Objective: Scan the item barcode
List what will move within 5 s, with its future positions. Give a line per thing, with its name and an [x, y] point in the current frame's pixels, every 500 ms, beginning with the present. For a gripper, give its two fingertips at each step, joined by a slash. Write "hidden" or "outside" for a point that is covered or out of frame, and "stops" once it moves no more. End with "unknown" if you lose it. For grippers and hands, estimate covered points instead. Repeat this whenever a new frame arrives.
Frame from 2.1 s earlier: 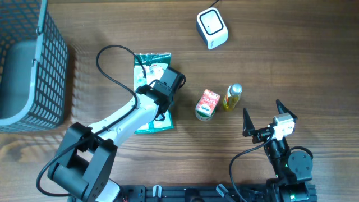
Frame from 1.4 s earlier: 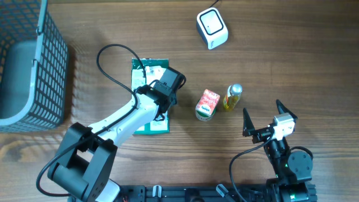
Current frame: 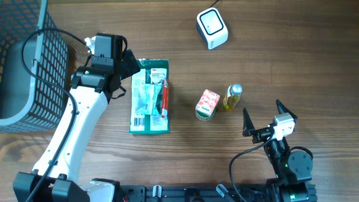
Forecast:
robot's right gripper: [245, 109]/[275, 101] [245, 109]/[275, 101] [245, 109]/[275, 101] [245, 109]/[275, 101] [245, 109]/[276, 101] [246, 108]/[274, 102] [258, 109]/[287, 102] [239, 91]/[267, 95] [232, 92]/[258, 96] [227, 87]/[255, 90] [226, 87]/[251, 90]

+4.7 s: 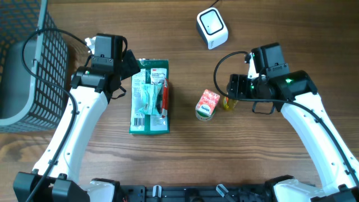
robot's right gripper: [229, 88]/[250, 90] [225, 89]/[249, 92] [224, 93]/[245, 95] [225, 94]/[248, 96] [222, 92]/[244, 93] [224, 91]/[243, 91] [225, 92]/[243, 93] [226, 93]/[243, 94] [226, 93]/[242, 94] [228, 95]/[241, 96] [232, 94]/[238, 94]

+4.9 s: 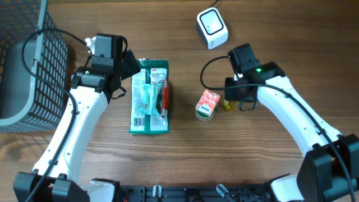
yellow bottle with silver cap: [232, 98] [223, 89] [215, 88] [207, 94] [203, 96] [203, 96] [205, 95] [224, 92] [246, 98] [248, 96] [249, 90]
robot's right gripper: [231, 94]/[238, 94] [246, 77]/[254, 79] [223, 84]/[229, 88] [217, 88]/[221, 90] [215, 90]/[217, 91] [215, 90]/[217, 91] [215, 89]/[217, 90] [228, 86]/[234, 87] [250, 92]/[258, 94] [247, 96]/[255, 98] [250, 82]/[257, 85]

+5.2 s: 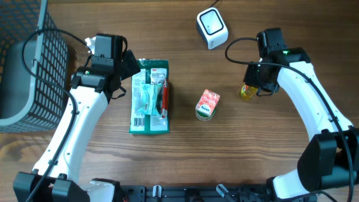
yellow bottle with silver cap: [251, 88] [250, 86] [250, 85] [255, 50] [257, 29] hidden hidden [211, 12] [206, 14] [212, 11] [214, 16]
robot's right gripper: [250, 81]/[258, 84] [250, 80]/[258, 83] [250, 79]/[258, 81] [252, 66]/[260, 68] [259, 17]/[268, 20] [223, 15]/[231, 11] [216, 3]/outside [203, 17]/[209, 12] [198, 21]/[203, 16] [203, 15]/[208, 9] [205, 22]/[210, 17]

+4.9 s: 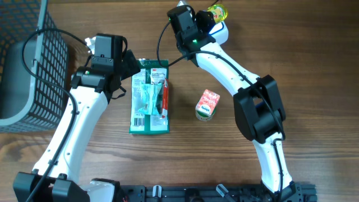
yellow bottle with silver cap: [214, 16] [214, 17] [241, 37] [268, 57] [270, 67] [273, 76] [275, 84] stops
robot's right gripper: [205, 21]/[210, 15] [204, 25]/[208, 19] [206, 27]/[211, 20] [266, 52]/[275, 52] [274, 65]/[283, 67] [272, 75]/[280, 77] [263, 75]/[290, 79] [254, 66]/[272, 70] [218, 92]/[229, 95] [201, 93]/[211, 95] [196, 91]/[215, 95]

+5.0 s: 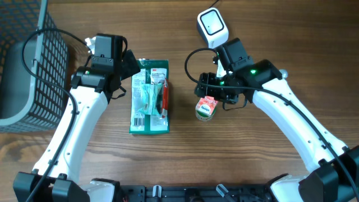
robot's right gripper: [196, 91]/[215, 95] [196, 91]/[215, 95] [199, 91]/[212, 95] [199, 91]/[212, 95] [199, 92]/[212, 95] [209, 101]/[221, 105] [208, 101]/[220, 105] [207, 102]/[219, 106] [209, 102]/[216, 105] [210, 105]/[215, 107] [211, 105]/[215, 106]

